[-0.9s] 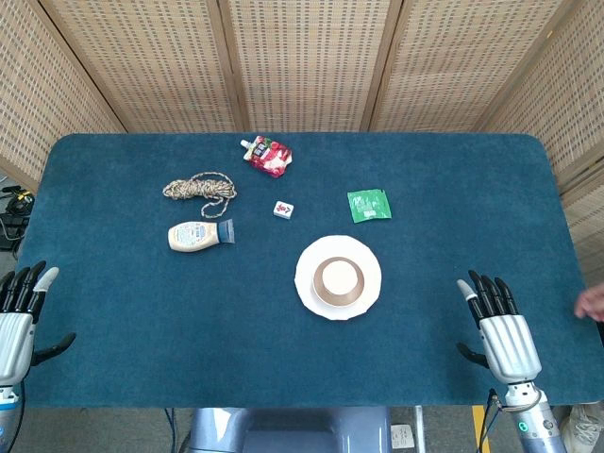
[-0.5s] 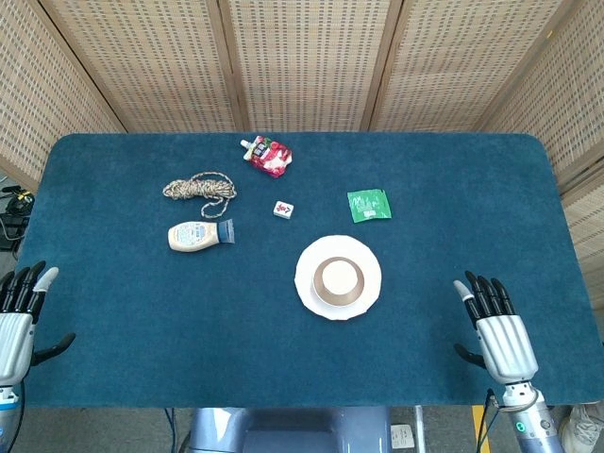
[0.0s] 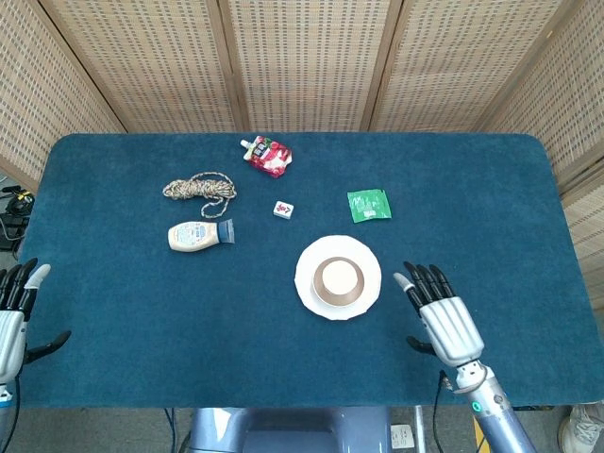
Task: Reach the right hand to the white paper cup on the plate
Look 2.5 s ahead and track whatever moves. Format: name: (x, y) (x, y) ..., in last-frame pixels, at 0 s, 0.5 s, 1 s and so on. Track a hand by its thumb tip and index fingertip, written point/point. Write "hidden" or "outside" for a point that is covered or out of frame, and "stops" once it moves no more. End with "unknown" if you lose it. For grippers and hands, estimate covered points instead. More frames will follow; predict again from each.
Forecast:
white paper cup: (339, 277) (339, 277) (339, 277) (337, 282) (350, 256) (422, 244)
left robot hand: (70, 332)/(49, 266) (70, 332)/(48, 265) (73, 333)/(53, 266) (75, 333)/(56, 266) (75, 333)/(57, 266) (78, 335)/(61, 268)
right robot hand: (408, 338)/(394, 275) (355, 316)/(341, 266) (349, 300)/(337, 255) (344, 292)/(336, 259) (359, 271)/(350, 230) (431, 260)/(431, 219)

